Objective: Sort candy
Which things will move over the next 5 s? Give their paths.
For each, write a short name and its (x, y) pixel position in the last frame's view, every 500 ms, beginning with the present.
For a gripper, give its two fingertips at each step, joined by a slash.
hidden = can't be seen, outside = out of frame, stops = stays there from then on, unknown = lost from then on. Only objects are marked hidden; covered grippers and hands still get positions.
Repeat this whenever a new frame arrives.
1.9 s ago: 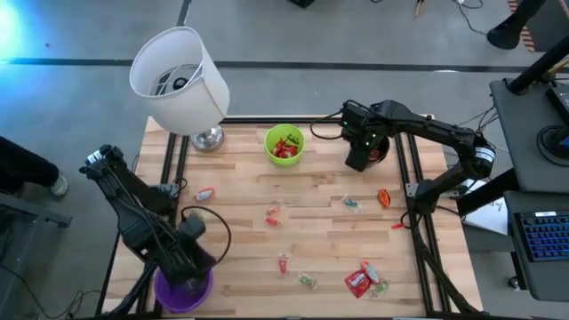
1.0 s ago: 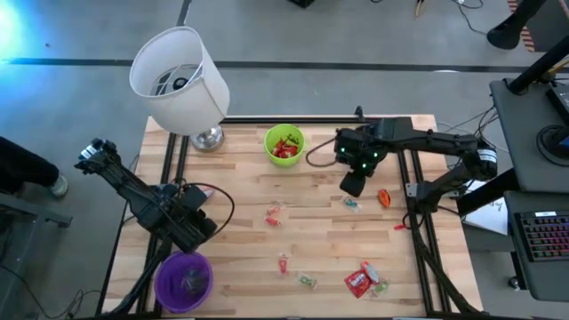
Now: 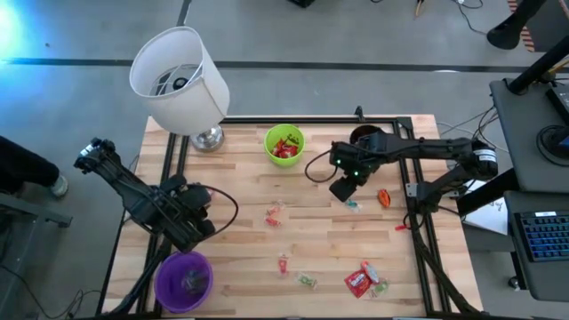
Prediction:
robot's right gripper: (343, 191)/(347, 187) (353, 214)/(358, 210) (363, 247)/(372, 242) (366, 266)/(374, 261) (369, 271)/(377, 266) (371, 270)/(375, 267) (369, 267)/(369, 267) (361, 218)/(362, 218) (371, 162)/(371, 162) (367, 133)/(369, 132) (365, 133)/(372, 130)

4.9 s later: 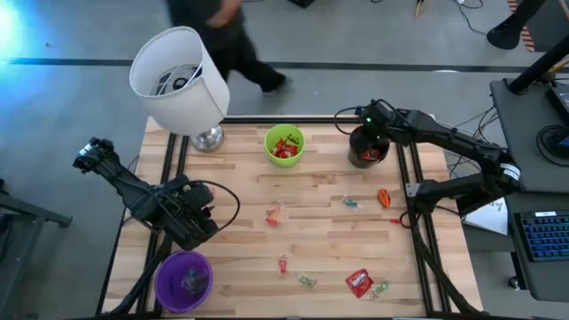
red wrapped candy: (272, 221) (272, 221) (272, 221) (272, 221) (272, 221) (272, 221) hidden hidden hidden (271, 221) (259, 227)
robot's left gripper: (210, 200)/(214, 206) (212, 196)/(217, 204) (233, 200)/(236, 208) (259, 205)/(260, 212) (266, 217)/(266, 225) (272, 217)/(271, 224) (275, 215)/(274, 223) (275, 217)/(274, 224) (274, 220)/(273, 224) (264, 225)/(264, 225) (255, 236)/(255, 236)
robot's right gripper: (364, 134)/(370, 130) (365, 133)/(371, 129) (366, 149)/(372, 145) (375, 155)/(382, 150) (379, 155)/(385, 149) stops

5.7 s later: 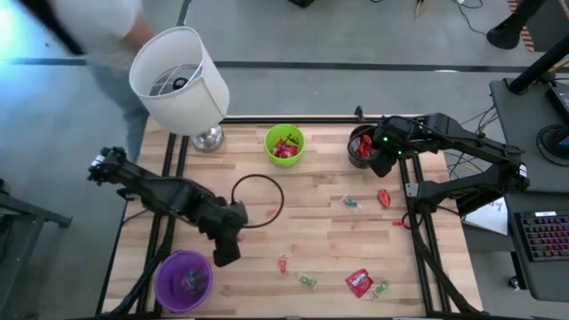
red wrapped candy: (237, 237) hidden hidden hidden hidden hidden hidden (188, 289) stops
robot's left gripper: (236, 242)/(236, 242) (222, 244)/(222, 245) (197, 264)/(197, 264) (162, 288)/(162, 288) (160, 286)/(163, 291) (188, 241)/(193, 246) (197, 223)/(203, 227) (221, 216)/(227, 220) stops
robot's right gripper: (380, 157)/(386, 152) (380, 157)/(386, 152) (381, 158)/(386, 152) (381, 160)/(387, 154) (384, 164)/(389, 158) (379, 171)/(383, 164) (366, 186)/(369, 179) (352, 185)/(355, 178) (348, 184)/(352, 178) (345, 183)/(349, 178) (341, 196)/(345, 191)

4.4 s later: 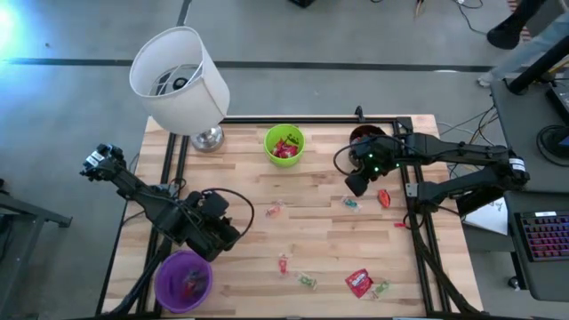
teal wrapped candy: (351, 204) (351, 204) (351, 204) (351, 204) hidden hidden hidden hidden (312, 186) (304, 185) (303, 189)
robot's left gripper: (226, 213)/(231, 218) (225, 214)/(230, 219) (224, 216)/(229, 222) (224, 217)/(229, 222) (224, 217)/(229, 222) (225, 218)/(230, 223) (225, 219)/(229, 225) (227, 220)/(231, 226) (243, 213)/(248, 219) (281, 192)/(284, 202) (292, 191)/(294, 201)
robot's right gripper: (346, 182)/(350, 178) (341, 190)/(346, 185) (344, 208)/(348, 202) (347, 207)/(351, 201) (345, 206)/(349, 200) (348, 207)/(351, 203) (345, 204)/(345, 204) (333, 196)/(333, 196) (309, 186)/(309, 186) (304, 185)/(304, 185) (303, 188)/(303, 188)

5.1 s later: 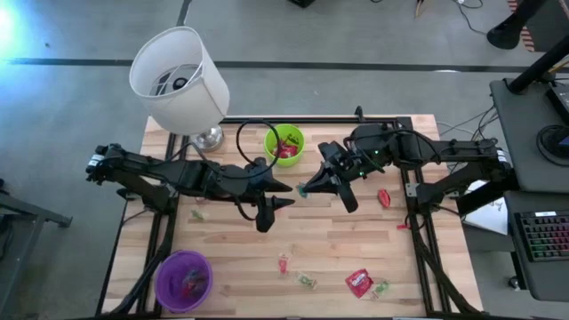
teal wrapped candy: (302, 189) (301, 188) (300, 187) (299, 185) (295, 188) (276, 207) (257, 227) (218, 257) (194, 264) hidden hidden
robot's left gripper: (292, 190)/(295, 201) (298, 184)/(300, 195) (301, 184)/(302, 193) (303, 185)/(303, 185) (303, 184)/(303, 184) (296, 187)/(296, 188) (272, 217)/(272, 217) (213, 264)/(213, 264) (185, 271)/(185, 271) (181, 276)/(181, 278) (213, 240)/(216, 246)
robot's right gripper: (303, 190)/(303, 190) (303, 190)/(303, 190) (302, 189)/(302, 189) (302, 188)/(302, 188) (301, 187)/(301, 184) (304, 187)/(301, 178) (308, 191)/(306, 182) (310, 193)/(309, 184) (308, 187)/(307, 178) (308, 187)/(307, 178) (297, 195)/(295, 186)

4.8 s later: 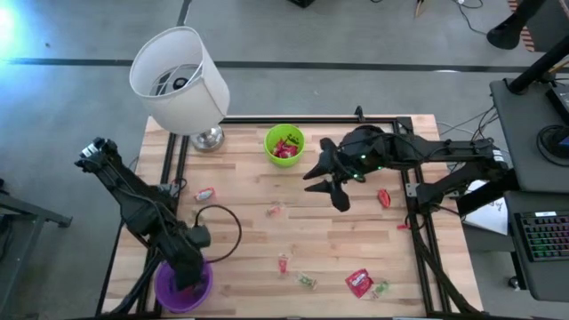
pink wrapped candy: (275, 209) (275, 209) (275, 209) (275, 209) (275, 208) (275, 208) (276, 206) (275, 199) (267, 193) (267, 180) (273, 176)
robot's left gripper: (191, 266)/(193, 272) (216, 213)/(219, 219) (210, 206)/(213, 212) (209, 204)/(212, 210) (210, 205)/(213, 211) (210, 205)/(213, 211) (210, 205)/(213, 211) (210, 206)/(213, 212) (216, 193)/(220, 198) (247, 192)/(251, 196) (258, 185)/(262, 188)
robot's right gripper: (305, 190)/(303, 180) (287, 198)/(286, 190) (274, 194)/(273, 186) (273, 202)/(272, 194) (276, 207)/(274, 200) (280, 207)/(279, 201) (280, 204)/(280, 204) (277, 197)/(277, 197) (270, 192)/(270, 192) (271, 179)/(271, 179) (278, 176)/(278, 176)

